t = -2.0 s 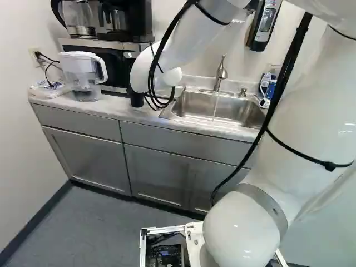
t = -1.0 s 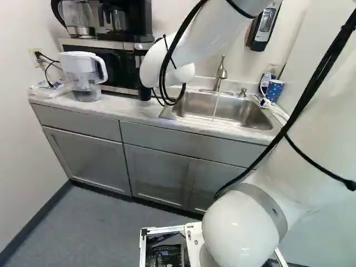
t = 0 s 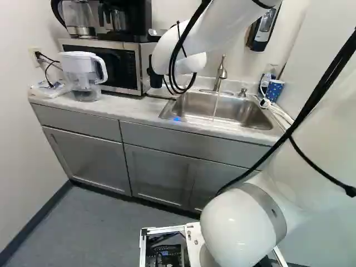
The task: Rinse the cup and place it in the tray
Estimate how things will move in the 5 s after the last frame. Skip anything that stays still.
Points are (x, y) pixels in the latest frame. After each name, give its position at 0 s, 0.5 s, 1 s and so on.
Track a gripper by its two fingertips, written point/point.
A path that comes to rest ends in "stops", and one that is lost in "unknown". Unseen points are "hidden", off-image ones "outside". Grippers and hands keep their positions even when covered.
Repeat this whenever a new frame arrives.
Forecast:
black cup: (156, 72) (165, 71) (174, 70) (182, 71) (190, 75) (196, 81) (201, 88) (204, 93) (206, 97) (213, 98) (219, 99)
robot gripper: (149, 71)/(164, 72) (157, 70)/(172, 72) (167, 70)/(182, 71) (175, 71)/(190, 72) (183, 74)/(198, 76) (189, 81)/(204, 82) (194, 87)/(208, 89) (197, 92)/(211, 94) (199, 95)/(214, 97) (206, 96)/(220, 98) (211, 97)/(226, 99)

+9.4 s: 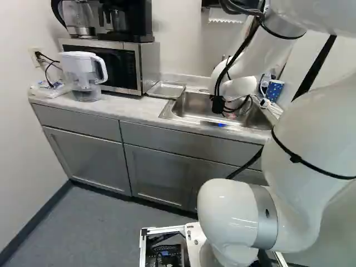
black cup: (219, 99) (215, 99) (212, 98) (208, 98) (204, 93) (199, 88) (198, 84) (198, 78) (199, 74) (199, 71) (199, 69)
robot gripper: (211, 97)/(226, 99) (208, 97)/(222, 99) (204, 96)/(219, 99) (201, 96)/(215, 98) (196, 91)/(211, 93) (192, 86)/(206, 88) (190, 81)/(205, 84) (190, 76)/(205, 78) (191, 71)/(206, 73) (191, 67)/(206, 71) (192, 64)/(206, 68)

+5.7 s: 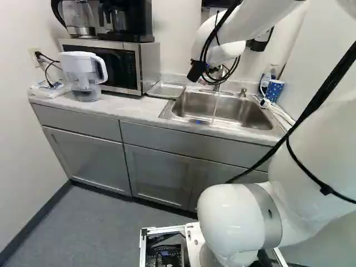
robot gripper: (193, 62)/(206, 69) (194, 61)/(204, 71) (196, 60)/(203, 73) (198, 60)/(201, 74) (200, 60)/(199, 74) (202, 60)/(197, 73) (204, 61)/(196, 73) (204, 61)/(196, 73) (202, 60)/(197, 73) (201, 60)/(199, 74) (199, 60)/(201, 74)

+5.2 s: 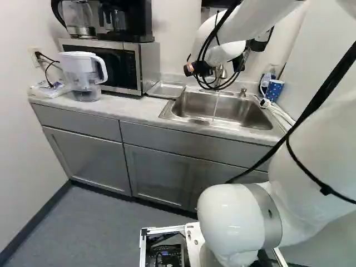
black cup: (200, 67) (200, 67) (199, 67) (199, 67) (198, 67) (198, 67) (193, 67) (187, 66) (179, 66) (172, 66) (170, 71)
robot gripper: (198, 60)/(201, 74) (196, 60)/(203, 73) (194, 61)/(204, 71) (193, 62)/(206, 68) (192, 62)/(206, 66) (191, 63)/(206, 65) (186, 62)/(201, 64) (180, 61)/(194, 62) (173, 61)/(186, 63) (165, 62)/(178, 64) (164, 68)/(176, 70)

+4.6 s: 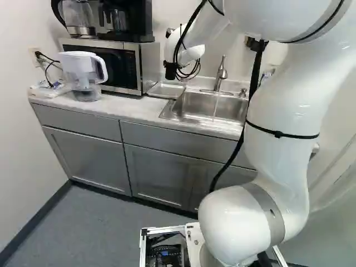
black cup: (171, 66) (170, 72) (169, 76) (169, 79) stops
robot gripper: (164, 63)/(177, 65) (164, 69)/(176, 71) (163, 73)/(176, 75) (162, 75)/(176, 77) (161, 74)/(177, 76) (160, 70)/(178, 72) (159, 66)/(180, 68) (160, 61)/(182, 63) (162, 55)/(185, 57) (167, 49)/(191, 51) (175, 46)/(199, 48)

